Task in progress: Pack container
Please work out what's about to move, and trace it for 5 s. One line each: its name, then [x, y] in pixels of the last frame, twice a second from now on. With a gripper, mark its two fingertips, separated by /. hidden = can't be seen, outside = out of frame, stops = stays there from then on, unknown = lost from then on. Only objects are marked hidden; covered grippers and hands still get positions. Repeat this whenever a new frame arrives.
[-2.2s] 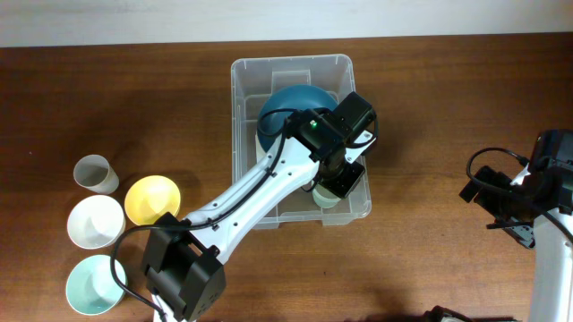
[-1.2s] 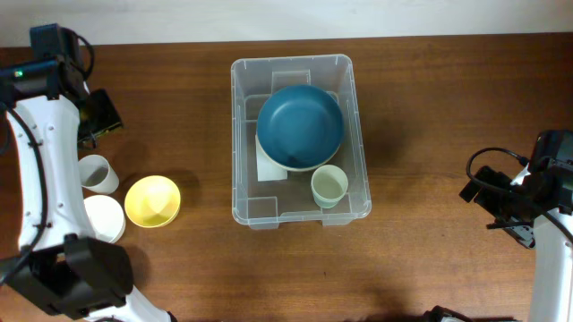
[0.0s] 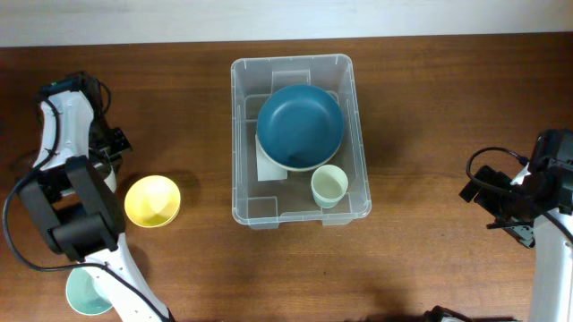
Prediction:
grey cup: [97, 176] [143, 115] hidden [328, 161] [328, 173] [328, 182] stops
yellow bowl: [152, 201] [152, 201] [152, 201] [152, 201] [152, 201] [152, 201] [152, 201] [152, 202] [150, 204] [172, 184] [241, 167]
robot's left gripper: [116, 173]/[117, 173] [159, 111]/[160, 111] [304, 143]/[305, 144] [336, 169]/[337, 169] [334, 175]/[353, 185] [177, 119]/[207, 117] [134, 158]/[160, 148] [158, 196]/[184, 188] [175, 208]/[175, 208] [180, 161]/[180, 161] [276, 165]/[276, 165]

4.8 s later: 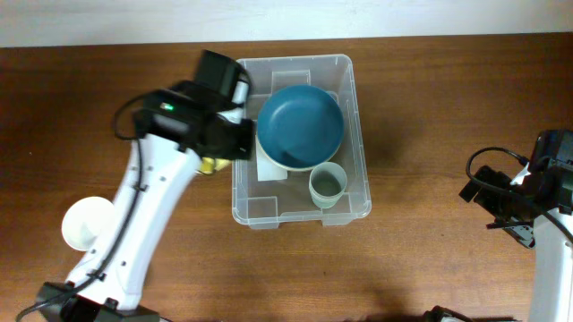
yellow bowl: [208, 151] [256, 177] [266, 190] stops
white bowl: [91, 224] [91, 224] [91, 224] [91, 224] [91, 224] [91, 224] [91, 224] [95, 228] [99, 205] hidden hidden
robot's left gripper: [235, 145]/[235, 145] [289, 181]/[289, 181] [291, 194]/[291, 194] [272, 167]/[289, 170] [116, 151]/[135, 143] [91, 217]/[115, 198] [100, 226]/[123, 206] [110, 218]/[120, 210] [118, 213]/[118, 213] [196, 136]/[196, 136] [277, 170]/[277, 170]

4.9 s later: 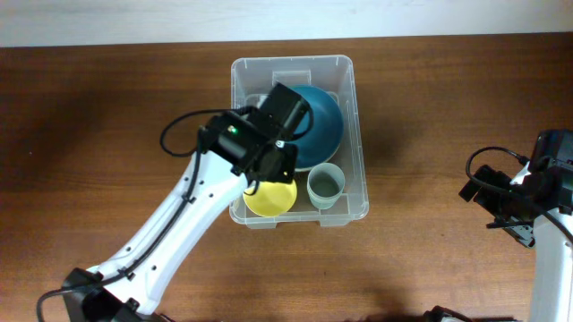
white bowl: hidden [265, 178] [269, 189] [269, 191] [269, 191] [269, 191] [269, 191] [269, 191] [269, 191] [269, 191] hidden
mint green bowl: hidden [98, 294] [98, 294] [98, 294] [98, 294] [98, 294] [102, 288] [124, 224] [173, 167] [246, 175] [265, 182]
robot's left gripper: [271, 166]/[271, 166] [290, 183]/[290, 183] [267, 176]/[287, 181] [104, 196]/[135, 159] [87, 273]/[103, 232] [108, 288]/[127, 247] [120, 269]/[121, 266] [117, 217]/[117, 217] [238, 142]/[238, 142] [283, 174]/[283, 174] [278, 178]/[294, 180]

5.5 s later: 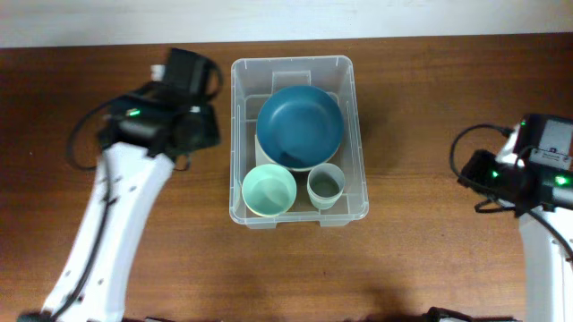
clear plastic bin: [297, 141] [297, 141] [294, 142] [288, 143] stops
dark blue plate: [300, 126] [300, 126] [297, 126] [290, 127] stops
robot's left gripper: [177, 135]/[197, 130] [127, 143]/[147, 132] [128, 143]/[148, 132] [128, 143]/[148, 132] [130, 127]/[152, 118] [127, 136]/[175, 126] [125, 145]/[177, 135] [114, 193]/[170, 182] [115, 210]/[170, 198] stops
robot's right gripper: [463, 166]/[483, 176] [385, 123]/[391, 124] [356, 117]/[364, 117] [347, 117]/[356, 116] [361, 112]/[398, 112] [399, 111]/[438, 118] [422, 123]/[467, 132] [435, 179]/[485, 191] [422, 213]/[470, 223] [417, 212]/[466, 214] [392, 211]/[438, 200]

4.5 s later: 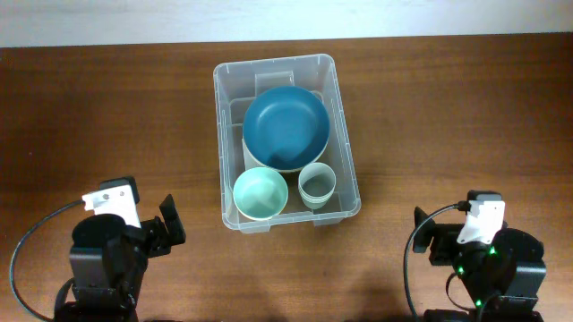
robot's left gripper: [115, 210]/[170, 199] [115, 210]/[170, 199] [115, 210]/[171, 199] [115, 210]/[171, 199] [115, 210]/[170, 199] [115, 212]/[170, 200] [124, 242]/[176, 230] [134, 224]/[182, 214] [151, 200]/[201, 205] stops
robot's right gripper: [417, 210]/[467, 210] [391, 212]/[437, 201] [400, 194]/[451, 184] [397, 199]/[445, 192] stops

